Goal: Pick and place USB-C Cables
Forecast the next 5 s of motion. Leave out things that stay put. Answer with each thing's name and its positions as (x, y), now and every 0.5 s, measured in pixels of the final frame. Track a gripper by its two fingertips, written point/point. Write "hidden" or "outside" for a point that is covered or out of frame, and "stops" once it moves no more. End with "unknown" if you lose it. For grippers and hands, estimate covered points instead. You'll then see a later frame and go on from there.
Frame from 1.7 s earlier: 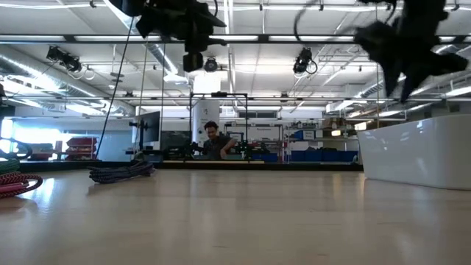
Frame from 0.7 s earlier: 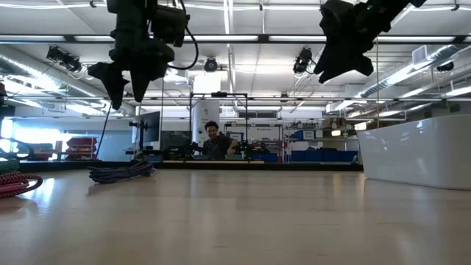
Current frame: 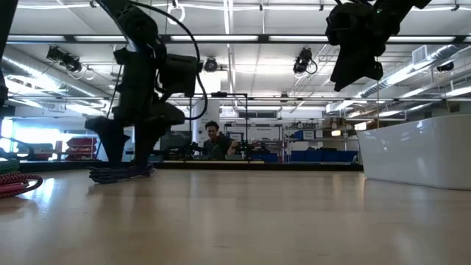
dark blue coiled cable: (122, 173) (162, 128) (202, 88) (243, 64) (284, 41) (335, 32) (429, 83) (452, 110) hidden hidden hidden
robot's left gripper: (118, 169)/(141, 167) (153, 176)/(156, 175) (229, 61)/(230, 58) outside outside (239, 3)/outside (236, 9)/outside (236, 9)/outside (236, 8)/outside (234, 4)/outside outside
robot's right gripper: (334, 82)/(337, 89) (335, 71)/(340, 81) (287, 30)/(291, 47) outside outside (329, 38)/(331, 40) outside (424, 123)/(427, 124) (426, 148)/(431, 149) (420, 142)/(433, 145) (328, 56)/(335, 64)

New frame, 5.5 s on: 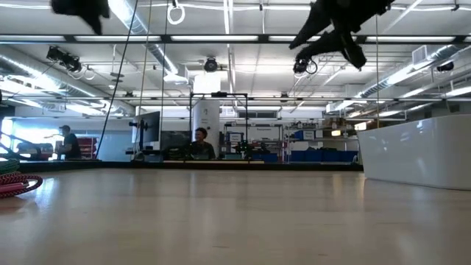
green coiled cable: (7, 168) (7, 168) (7, 168) (54, 135) (114, 93) hidden hidden hidden hidden hidden hidden
robot's left gripper: (103, 32)/(109, 19) outside outside outside (113, 99)/(114, 97) outside outside outside outside (239, 16)/outside outside
robot's right gripper: (292, 47)/(298, 56) (294, 60)/(297, 70) (329, 33)/(327, 48) outside/(341, 7) outside outside/(336, 3) outside outside outside (409, 67)/(409, 68) (410, 139)/(414, 141)

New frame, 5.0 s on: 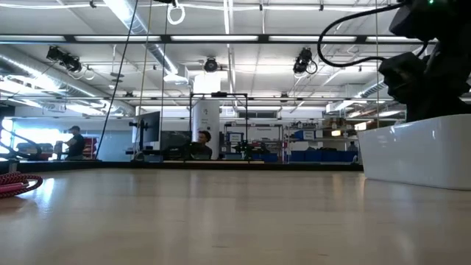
pink and black coiled cable: (15, 185) (17, 185) (20, 185) (26, 184) (36, 181) (36, 180) (32, 180) hidden hidden hidden hidden
robot's left gripper: outside outside outside outside (7, 181)/(9, 181) outside outside (11, 132)/(14, 131) outside outside outside
robot's right gripper: (410, 138)/(414, 140) (386, 121)/(395, 130) (349, 18)/(350, 31) outside outside outside outside outside/(346, 2) outside outside outside

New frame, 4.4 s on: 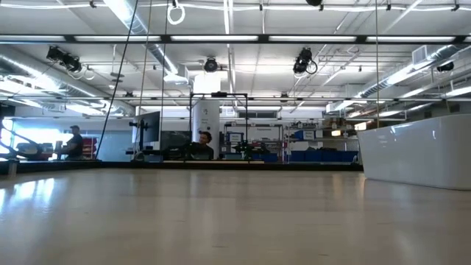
robot's left gripper: outside outside outside outside outside outside outside outside (173, 16)/(173, 3) (136, 40)/(132, 29) (137, 56)/(134, 45)
robot's right gripper: outside outside (433, 103)/(435, 104) (426, 128)/(429, 129) (407, 104)/(419, 112) outside outside (384, 8)/(384, 8) (383, 10)/(381, 12) stops

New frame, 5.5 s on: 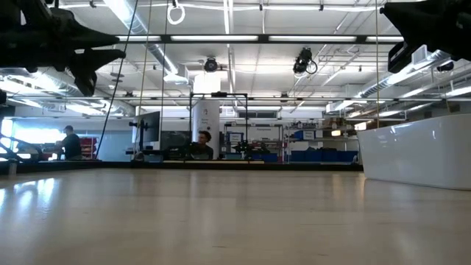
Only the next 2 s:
robot's left gripper: (123, 52)/(119, 41) (125, 67)/(122, 57) stops

